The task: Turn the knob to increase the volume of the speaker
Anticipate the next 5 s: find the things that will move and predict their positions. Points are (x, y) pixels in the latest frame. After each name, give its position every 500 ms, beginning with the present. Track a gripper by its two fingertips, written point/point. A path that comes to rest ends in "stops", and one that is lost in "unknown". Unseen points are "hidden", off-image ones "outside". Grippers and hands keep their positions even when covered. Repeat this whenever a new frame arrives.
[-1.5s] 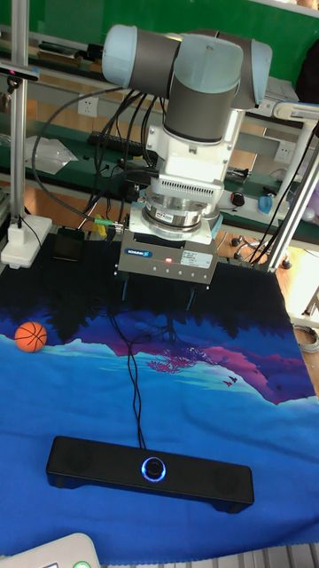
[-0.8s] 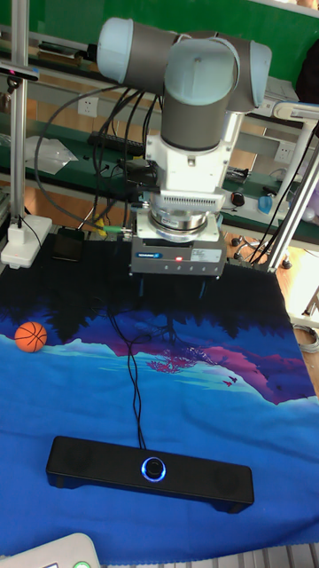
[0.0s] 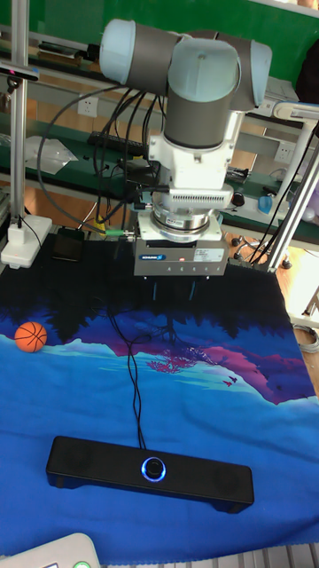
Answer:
robot gripper: (154, 299)/(190, 300) (153, 302)/(179, 302) (152, 304)/(167, 305) (151, 306)/(156, 307) (151, 331)/(156, 332) (150, 355)/(155, 356) (150, 379)/(155, 380) (150, 381)/(155, 382) (150, 383)/(155, 383) (150, 396)/(155, 396) (151, 426)/(156, 427)

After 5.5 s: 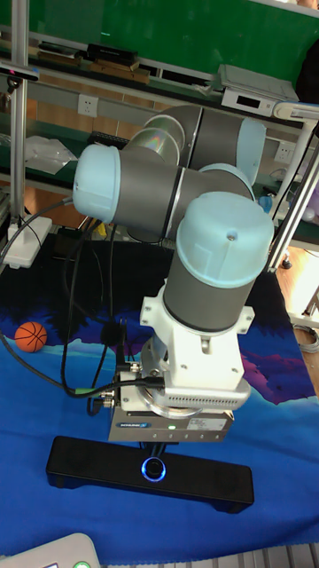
robot gripper: (152, 457)/(157, 457) (154, 454)/(159, 454) (151, 455)/(155, 455) (147, 458)/(153, 458) (148, 470)/(162, 468) (144, 464)/(165, 461) (141, 461)/(167, 456) (141, 467)/(168, 460) (142, 469)/(168, 462) stops

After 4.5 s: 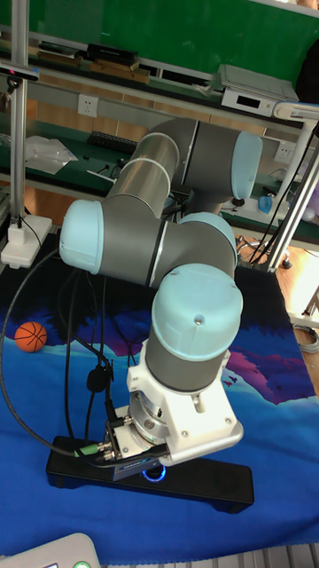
robot gripper: (142, 471)/(168, 463) (142, 470)/(168, 463) (142, 470)/(168, 462) (143, 470)/(168, 462) (143, 470)/(168, 462) (143, 470)/(167, 462) (144, 470)/(165, 464) (146, 471)/(163, 465) stops

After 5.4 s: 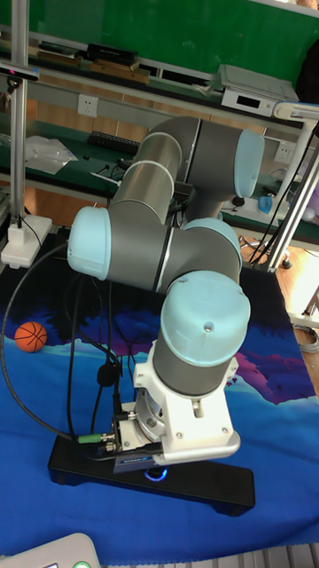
black soundbar speaker: (152, 474) (151, 476) (150, 478) (150, 479) (150, 480) (150, 481) (150, 481) (150, 481) stops
robot gripper: (148, 471)/(163, 468) (146, 473)/(163, 471) (144, 474)/(163, 475) (138, 477)/(170, 478) (131, 480)/(178, 481) (125, 483)/(185, 485) (127, 478)/(184, 468) (132, 480)/(179, 458) (137, 486)/(172, 453) (139, 487)/(172, 451) (143, 485)/(168, 458)

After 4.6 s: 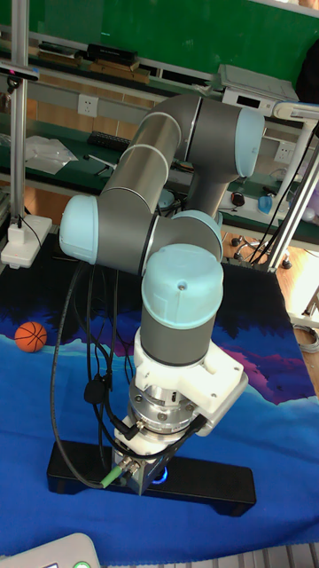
black soundbar speaker: (152, 478) (151, 479) (150, 479) (150, 479) (149, 479) (148, 479) (146, 481) (145, 483) (144, 486) stops
robot gripper: (140, 488)/(172, 451) (144, 484)/(167, 460) (148, 481)/(162, 469) (149, 481)/(162, 471) (148, 480)/(162, 472) (146, 479)/(161, 473) (143, 480)/(158, 475) (139, 481)/(155, 478) (134, 482)/(154, 479) (129, 483)/(160, 476) (123, 483)/(166, 473)

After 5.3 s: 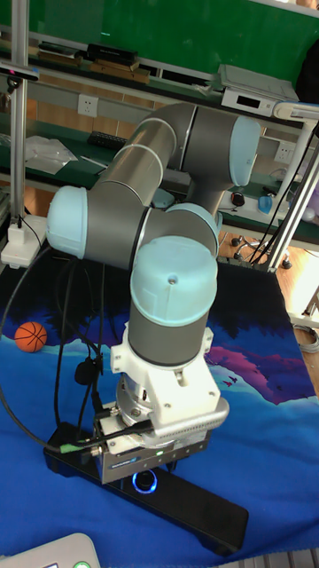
robot gripper: (120, 484)/(170, 472) (122, 485)/(164, 465) (124, 486)/(159, 460) (126, 488)/(158, 457) (128, 492)/(157, 459) (129, 498)/(158, 464) (130, 502)/(158, 467) (130, 501)/(158, 466) (129, 500)/(158, 466) (127, 498)/(157, 466) (125, 497)/(156, 467)

